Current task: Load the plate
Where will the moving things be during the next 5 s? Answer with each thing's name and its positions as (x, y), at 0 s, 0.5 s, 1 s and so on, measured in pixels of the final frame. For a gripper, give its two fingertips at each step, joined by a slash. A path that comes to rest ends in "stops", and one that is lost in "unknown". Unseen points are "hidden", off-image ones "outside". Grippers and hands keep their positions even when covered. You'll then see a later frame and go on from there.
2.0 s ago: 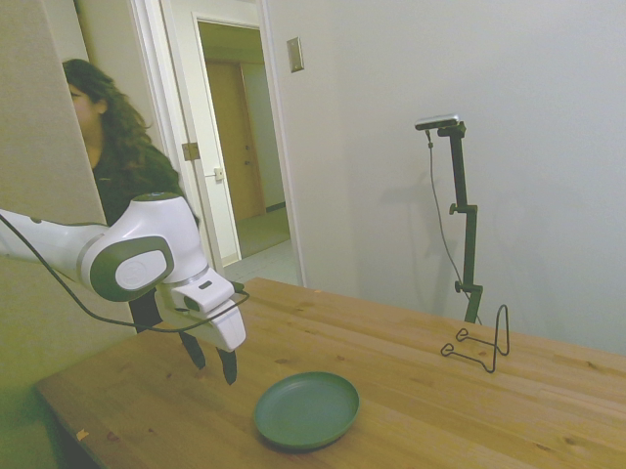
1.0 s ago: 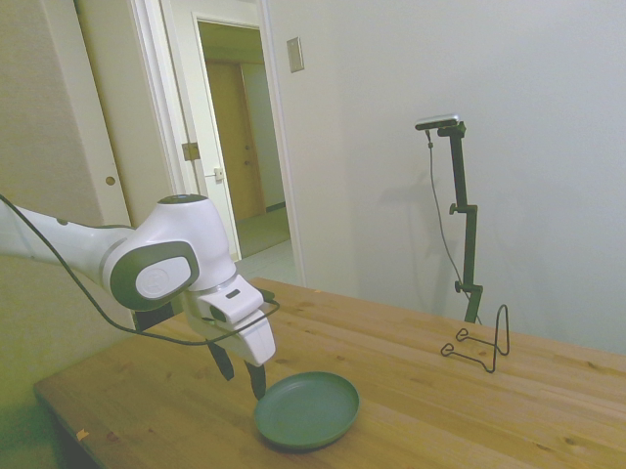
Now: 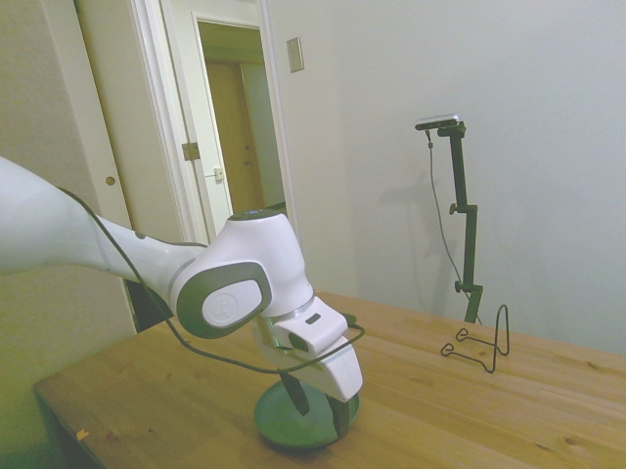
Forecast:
green plate: (307, 410) (307, 410) (307, 410) (307, 410) (307, 410) (307, 410) (304, 409) (301, 408) (297, 405) (295, 403) (314, 391)
gripper: (340, 431)/(306, 410) (363, 452)/(326, 428) (372, 444)/(335, 422) (370, 433)/(335, 412) (361, 444)/(327, 418) (361, 444)/(329, 413) (354, 432)/(324, 400) (348, 428)/(322, 400) (339, 427)/(325, 411) (332, 423)/(330, 421) (350, 400)/(350, 400)

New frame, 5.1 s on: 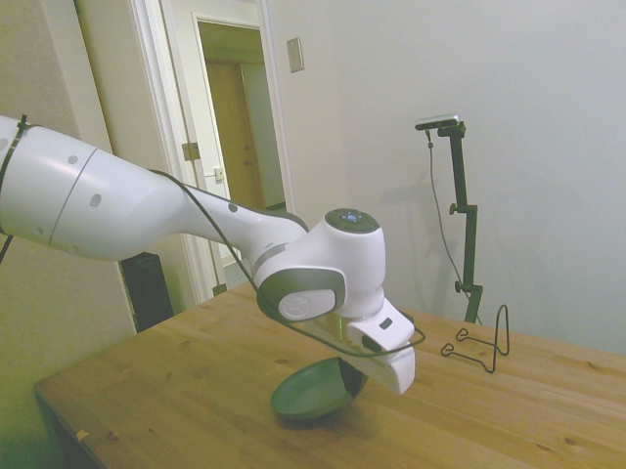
green plate: (319, 388) (374, 366) (429, 345) (445, 330) (461, 316) (468, 310) (474, 308) stops
gripper: (355, 391)/(355, 391) (409, 335)/(409, 335) (467, 317)/(467, 317) (481, 300)/(480, 300) (492, 282)/(492, 282) (492, 269)/(492, 269) (494, 268)/(494, 268) (496, 266)/(496, 266) (496, 265)/(496, 265) (490, 266)/(490, 266) (488, 262)/(488, 262)

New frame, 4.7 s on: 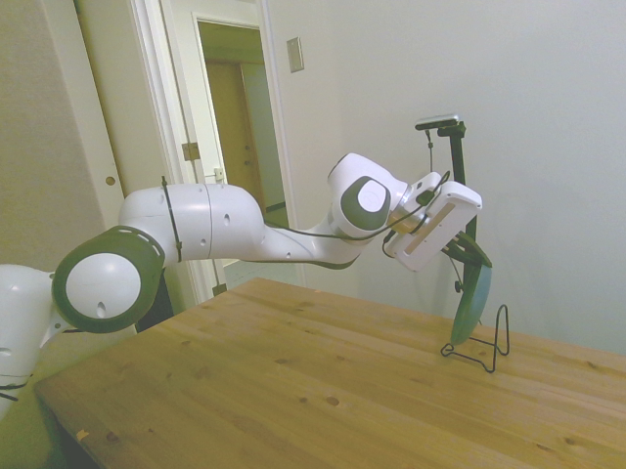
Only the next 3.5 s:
green plate: (471, 303) (480, 308) (483, 314) (486, 319) (486, 319) (483, 320) stops
gripper: (486, 263)/(486, 263) (492, 263)/(492, 263) (497, 273)/(497, 273) (498, 273)/(498, 273) (498, 275)/(498, 275) (496, 278)/(496, 278) (497, 281)/(497, 281) (493, 237)/(482, 250)

